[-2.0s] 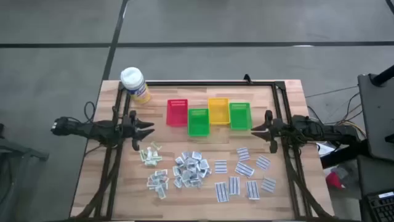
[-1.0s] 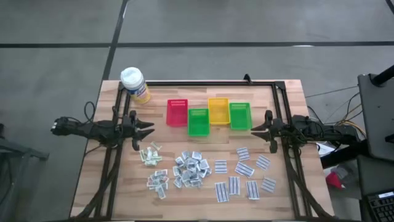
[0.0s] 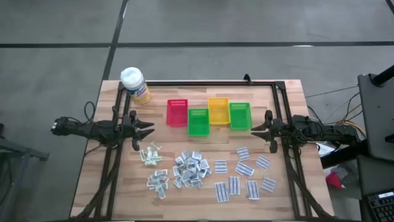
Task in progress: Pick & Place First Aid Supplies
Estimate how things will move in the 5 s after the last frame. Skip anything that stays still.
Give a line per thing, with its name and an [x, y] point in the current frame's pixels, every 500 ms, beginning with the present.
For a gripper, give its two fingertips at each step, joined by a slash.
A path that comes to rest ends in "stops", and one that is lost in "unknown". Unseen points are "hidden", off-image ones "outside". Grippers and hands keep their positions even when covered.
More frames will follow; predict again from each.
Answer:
robot's right gripper: [251, 133]/[251, 130] [251, 133]/[251, 131] [251, 133]/[251, 130] [251, 133]/[251, 130] [252, 130]/[252, 129] [252, 124]/[251, 122] [245, 131]/[245, 129] [246, 141]/[246, 139] [242, 146]/[242, 144] [239, 149]/[239, 147] [238, 149]/[238, 147]

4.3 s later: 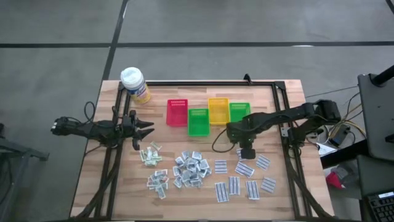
robot's right gripper: [241, 148]/[241, 146] [237, 149]/[237, 147] [238, 149]/[238, 147] [240, 151]/[240, 146] [239, 152]/[238, 147] [238, 152]/[237, 147] [240, 152]/[239, 147] [240, 152]/[240, 149] [239, 149]/[239, 148] [236, 147]/[236, 147] [233, 138]/[233, 138]

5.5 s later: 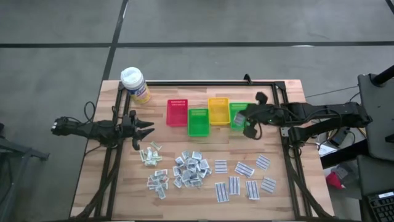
robot's right gripper: [239, 112]/[239, 112] [242, 104]/[242, 104] [240, 106]/[240, 106] [240, 110]/[240, 110] [237, 112]/[237, 112] [236, 112]/[236, 112] [236, 112]/[236, 112] [235, 112]/[235, 112] [234, 113]/[235, 110] [235, 114]/[236, 110] [237, 112]/[238, 109]

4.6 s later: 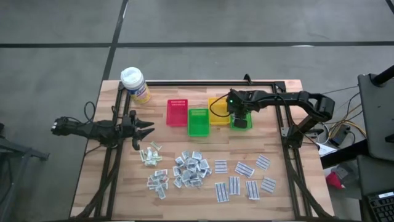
robot's right gripper: [236, 114]/[236, 110] [237, 111]/[238, 108] [233, 114]/[234, 112] [239, 130]/[239, 128] [244, 149]/[245, 147] [252, 164]/[253, 162] [261, 167]/[262, 165] [265, 165]/[266, 163] [271, 166]/[274, 162] stops

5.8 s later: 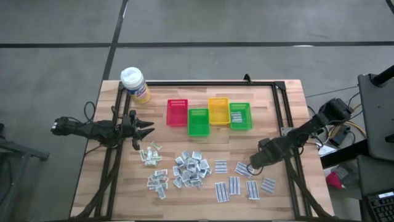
white and blue striped packet: hidden hidden hidden hidden [252, 160] [247, 147] [241, 131] [240, 118] [242, 107] [243, 108] [242, 113]
robot's right gripper: [265, 163]/[270, 161] [264, 164]/[269, 162] [265, 164]/[267, 163] [265, 164]/[265, 164] [259, 163]/[259, 163] [243, 150]/[243, 150] [240, 133]/[240, 133] [244, 118]/[244, 118] [243, 108]/[243, 108] [247, 109]/[247, 109] [245, 115]/[245, 115]

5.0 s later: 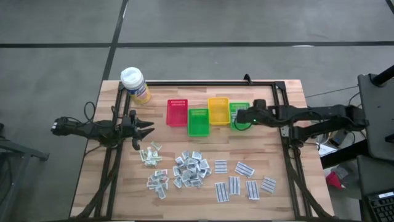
robot's right gripper: [245, 115]/[245, 115] [244, 118]/[244, 118] [241, 118]/[241, 118] [241, 119]/[241, 119] [241, 119]/[241, 119] [241, 119]/[241, 119] [238, 118]/[242, 118] [239, 116]/[242, 116] [245, 121]/[247, 121] [244, 130]/[245, 130] [250, 155]/[251, 154]

